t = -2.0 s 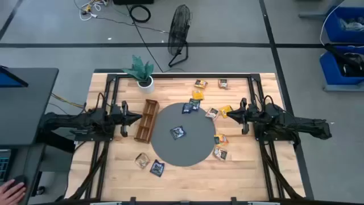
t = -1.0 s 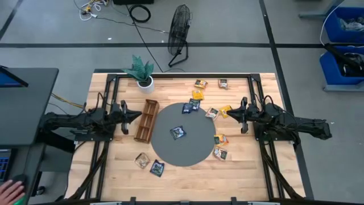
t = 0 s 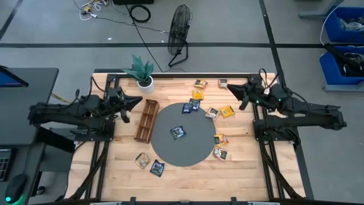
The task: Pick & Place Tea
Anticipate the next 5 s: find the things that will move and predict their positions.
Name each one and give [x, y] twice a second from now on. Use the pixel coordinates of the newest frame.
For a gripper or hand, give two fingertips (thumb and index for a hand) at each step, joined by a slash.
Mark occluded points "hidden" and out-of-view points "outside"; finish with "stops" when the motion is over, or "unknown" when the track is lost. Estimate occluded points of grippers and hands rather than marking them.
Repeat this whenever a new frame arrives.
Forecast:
beige tea packet: [142, 161] [142, 161] [142, 161] [142, 161] [142, 161] hidden hidden hidden hidden [170, 109] [178, 92]
human hand: outside outside outside outside outside outside outside outside [0, 198]/[5, 192] [1, 189]/[11, 179] [0, 189]/[7, 181]
robot's left gripper: [143, 98]/[143, 98] [146, 96]/[147, 97] [144, 137]/[143, 139] [142, 153]/[137, 161] [148, 155]/[142, 163] [148, 155]/[142, 162] [147, 161]/[146, 162] [142, 160]/[142, 160] [150, 142]/[150, 142] [167, 107]/[167, 107] [174, 91]/[174, 91]
robot's right gripper: [226, 86]/[227, 85] [214, 94]/[214, 94] [209, 111]/[211, 109] [209, 112]/[210, 110] [209, 113]/[210, 110] [209, 113]/[210, 111] [209, 113]/[211, 111] [209, 114]/[211, 111] [208, 115]/[210, 112] [200, 107]/[200, 105] [197, 93]/[198, 87]

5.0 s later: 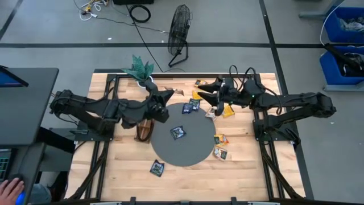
beige tea packet: [178, 92] [181, 91] [184, 91] [185, 92] [184, 89] [185, 93] [187, 96] [186, 101] [187, 104] stops
robot's left gripper: [174, 91]/[174, 91] [177, 88]/[177, 88] [182, 91]/[182, 91] [185, 93]/[185, 93] [177, 85]/[178, 86] [163, 69]/[163, 69] [171, 90]/[171, 90] [181, 97]/[182, 96] [178, 103]/[182, 100] [184, 104]/[187, 101] [185, 102]/[185, 102]
robot's right gripper: [197, 93]/[198, 87] [188, 97]/[189, 87] [187, 94]/[189, 85] [186, 93]/[187, 92] [189, 90]/[189, 90] [190, 94]/[190, 93] [189, 98]/[189, 98] [189, 104]/[189, 104] stops

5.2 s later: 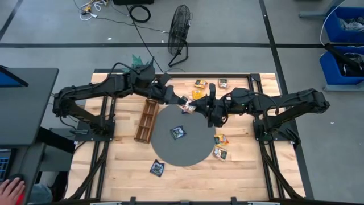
beige tea packet: [187, 104] [166, 104] hidden hidden hidden hidden hidden hidden [147, 106] stops
robot's left gripper: [184, 102]/[184, 102] [162, 103]/[162, 103] [145, 101]/[145, 101] [146, 104]/[146, 104] [146, 104]/[146, 104] [145, 105]/[145, 105] [146, 104]/[147, 105] [147, 104]/[149, 105] [150, 98]/[154, 100] [158, 94]/[162, 97] [158, 94]/[162, 97]
robot's right gripper: [189, 107]/[189, 104] [196, 102]/[198, 92] [192, 107]/[193, 101] [191, 106]/[193, 100] [191, 105]/[193, 100] [191, 104]/[193, 99] [191, 104]/[193, 99] [191, 104]/[192, 98] [194, 95]/[197, 90] [211, 79]/[219, 75] [219, 80]/[228, 79]

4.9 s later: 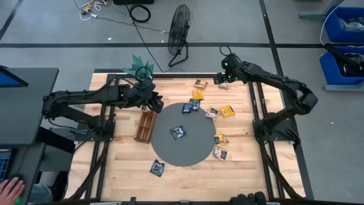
beige tea packet: [224, 84] [224, 84] [224, 84] hidden hidden [202, 81] [191, 99] [189, 105] stops
robot's left gripper: [158, 94]/[162, 97] [159, 94]/[162, 96] [159, 94]/[162, 96] [159, 94]/[162, 96] [160, 94]/[164, 96] [169, 88]/[171, 89] [178, 94]/[180, 95] [182, 107]/[184, 107] [184, 105]/[186, 105] stops
robot's right gripper: [218, 79]/[227, 77] [221, 85]/[230, 85] [221, 86]/[229, 87] [222, 87]/[223, 87] [216, 81]/[216, 81] [202, 87]/[202, 86] [192, 104]/[192, 104] [189, 108]/[189, 108] stops

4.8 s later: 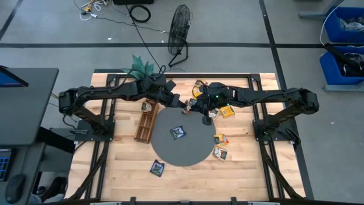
beige tea packet: [189, 105] [188, 106] [160, 102] hidden hidden hidden hidden hidden [148, 107] stops
robot's left gripper: [185, 106]/[185, 106] [184, 105]/[184, 105] [162, 103]/[162, 103] [150, 104]/[150, 104] [149, 107]/[149, 107] [148, 107]/[148, 107] [147, 107]/[149, 107] [144, 105]/[148, 106] [148, 99]/[151, 100] [149, 89]/[152, 91] [150, 90]/[153, 92]
robot's right gripper: [189, 110]/[189, 110] [193, 113]/[193, 108] [200, 111]/[201, 103] [200, 111]/[201, 103] [200, 111]/[201, 103] [199, 111]/[201, 103] [199, 111]/[201, 103] [199, 111]/[201, 103] [206, 119]/[207, 112] [222, 139]/[224, 132] [214, 154]/[217, 145]

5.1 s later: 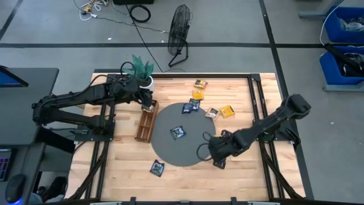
beige tea packet: hidden hidden hidden hidden hidden [190, 91] [187, 80] stops
robot's left gripper: [150, 90]/[153, 92] [150, 91]/[153, 93] [150, 91]/[153, 93] [150, 91]/[153, 93] [158, 92]/[160, 95] [165, 87]/[166, 92] [171, 83]/[174, 93] [177, 80]/[182, 92] [179, 77]/[183, 87] [181, 80]/[183, 84] [182, 83]/[182, 83]
robot's right gripper: [215, 155]/[217, 147] [214, 157]/[216, 149] [214, 156]/[215, 153] [215, 153]/[215, 153] [201, 124]/[201, 124] [193, 81]/[193, 81] [189, 75]/[189, 75] stops

